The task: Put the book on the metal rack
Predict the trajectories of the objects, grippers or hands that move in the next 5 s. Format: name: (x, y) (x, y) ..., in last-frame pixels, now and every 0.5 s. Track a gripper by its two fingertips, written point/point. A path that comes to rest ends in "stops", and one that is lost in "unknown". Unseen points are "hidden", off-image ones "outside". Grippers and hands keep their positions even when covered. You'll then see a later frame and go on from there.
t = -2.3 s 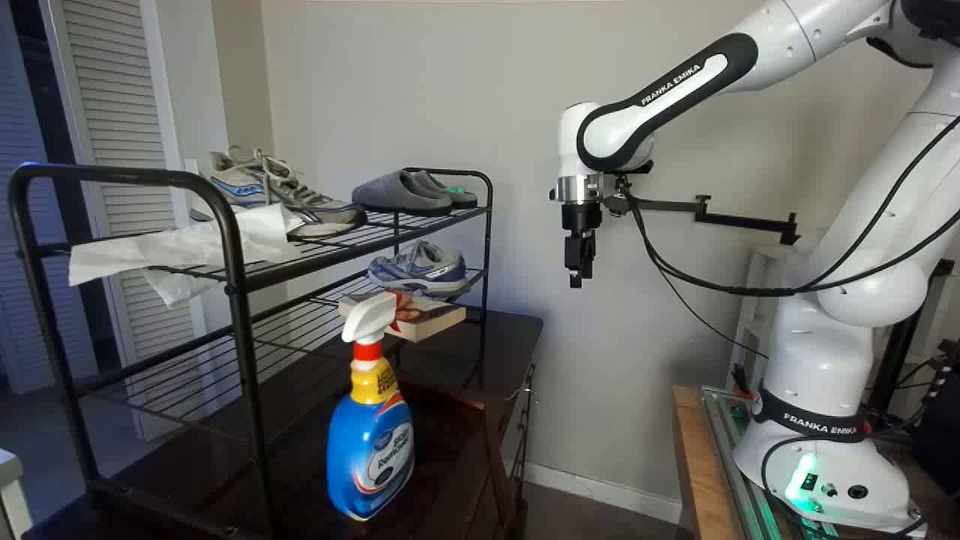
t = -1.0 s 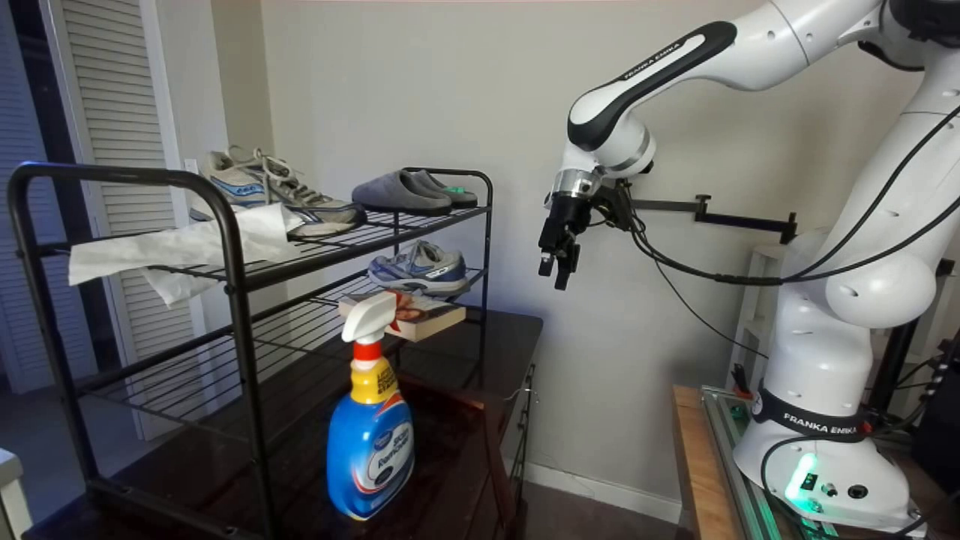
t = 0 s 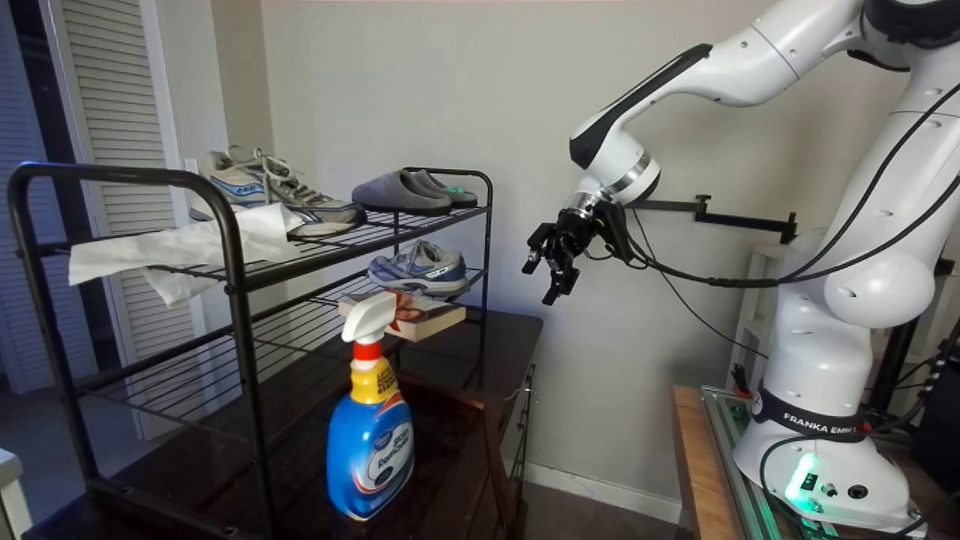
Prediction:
thick paperback book: (403, 314) (403, 314) (403, 314) (403, 314) (402, 314) (397, 314) (402, 314) (410, 315) (424, 314) (473, 309) (502, 299)
gripper: (548, 305)/(529, 278) (519, 311)/(505, 273) (493, 338)/(482, 299) (458, 332)/(450, 293) (442, 337)/(434, 298) (435, 332)/(427, 294) (429, 322)/(424, 299) (428, 317)/(425, 306) (463, 322)/(459, 311) (520, 302)/(517, 290) (538, 280)/(535, 267)

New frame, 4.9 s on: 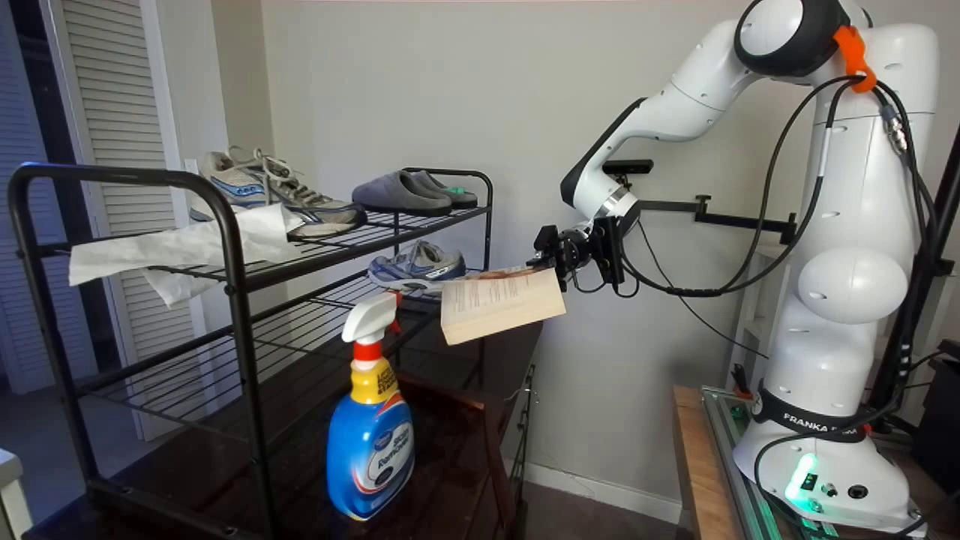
thick paperback book: (501, 303) (511, 273) (521, 244) (506, 208) (447, 178) (412, 181) (403, 190) (393, 198) (385, 203) (391, 209) (401, 214)
gripper: (537, 283)/(534, 270) (547, 257)/(545, 243) (559, 233)/(557, 218) (549, 198)/(548, 182) (485, 178)/(484, 162) (453, 165)/(452, 149) (442, 178)/(441, 164) (425, 201)/(423, 187) (412, 208)/(410, 195) (406, 211)/(402, 196) (419, 199)/(409, 164)

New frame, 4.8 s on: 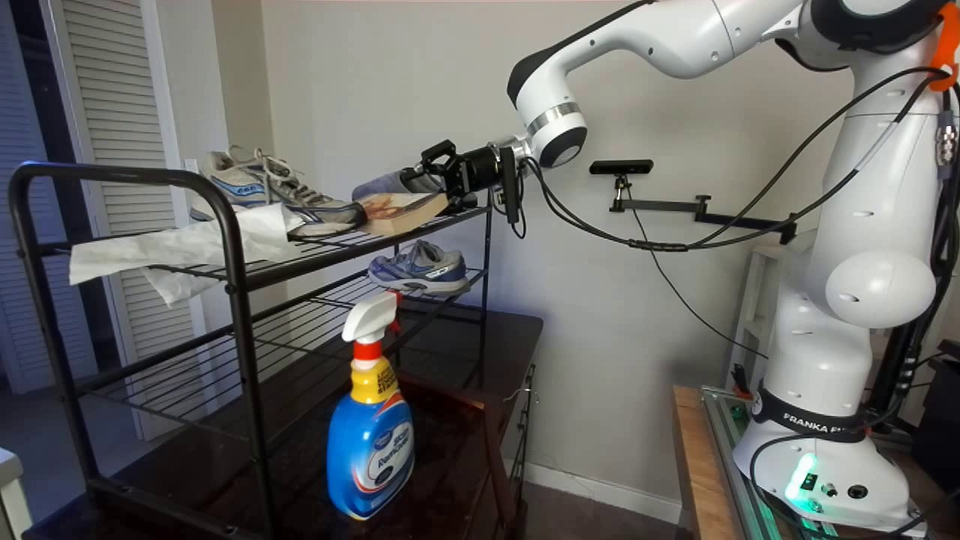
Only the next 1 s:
gripper: (412, 211)/(404, 183) (434, 182)/(424, 144) (472, 210)/(460, 188)

